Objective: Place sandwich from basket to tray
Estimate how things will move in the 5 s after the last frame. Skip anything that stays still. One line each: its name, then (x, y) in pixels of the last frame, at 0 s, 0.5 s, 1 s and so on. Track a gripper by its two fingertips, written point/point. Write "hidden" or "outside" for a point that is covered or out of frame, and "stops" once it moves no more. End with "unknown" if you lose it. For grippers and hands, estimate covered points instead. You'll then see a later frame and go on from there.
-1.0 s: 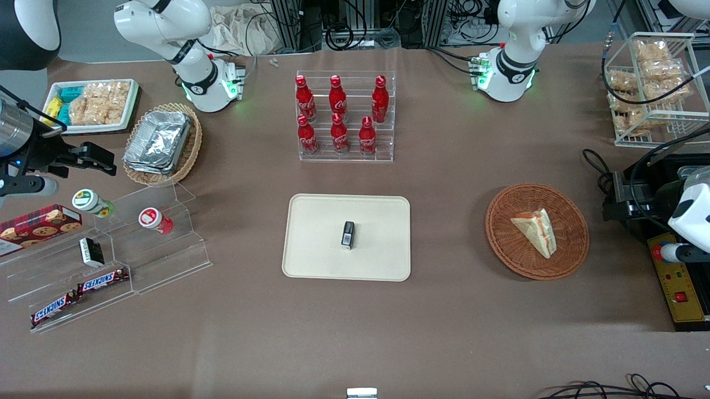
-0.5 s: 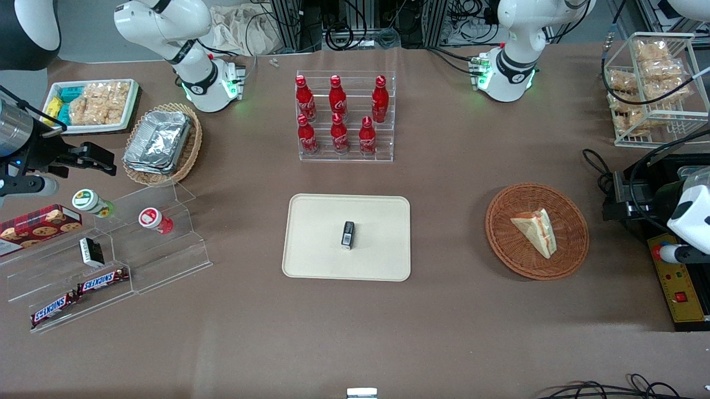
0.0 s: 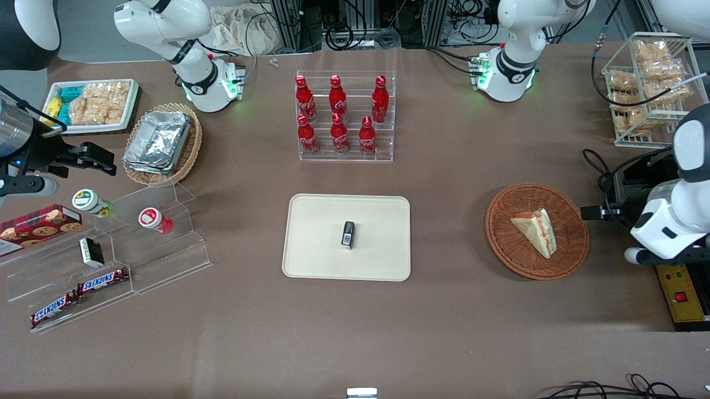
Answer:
wrapped triangular sandwich: (537, 231) (537, 231) (537, 231) (537, 231) (537, 231) (546, 226) (562, 219) (578, 212) (555, 209) (487, 215) (413, 233)
gripper: (583, 218)/(621, 216) (561, 217)/(593, 208) (546, 238)/(571, 223) (536, 239)/(558, 223) (531, 237)/(552, 221) (530, 236)/(547, 224) (541, 226)/(550, 219) (572, 210)/(583, 203) (560, 208)/(574, 202) (479, 212)/(494, 210) (405, 231)/(418, 232)

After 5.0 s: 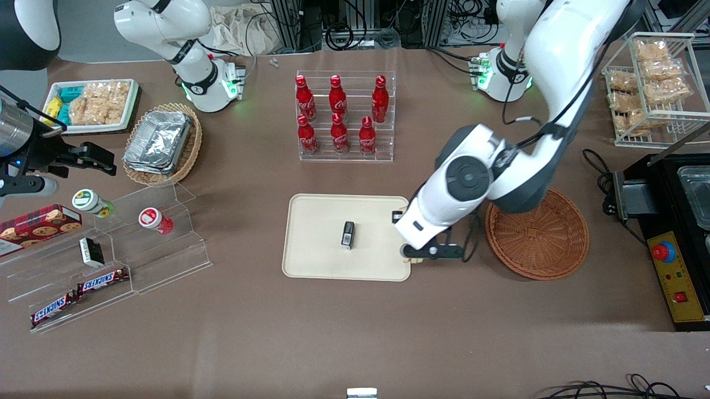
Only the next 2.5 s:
wrapped triangular sandwich: (413, 233) hidden hidden hidden (393, 239) (393, 239)
gripper: (406, 231)/(419, 231) (390, 235)/(401, 235) (385, 232)/(408, 233) (394, 228)/(425, 227) (462, 215)/(500, 217) (552, 206)/(597, 207)

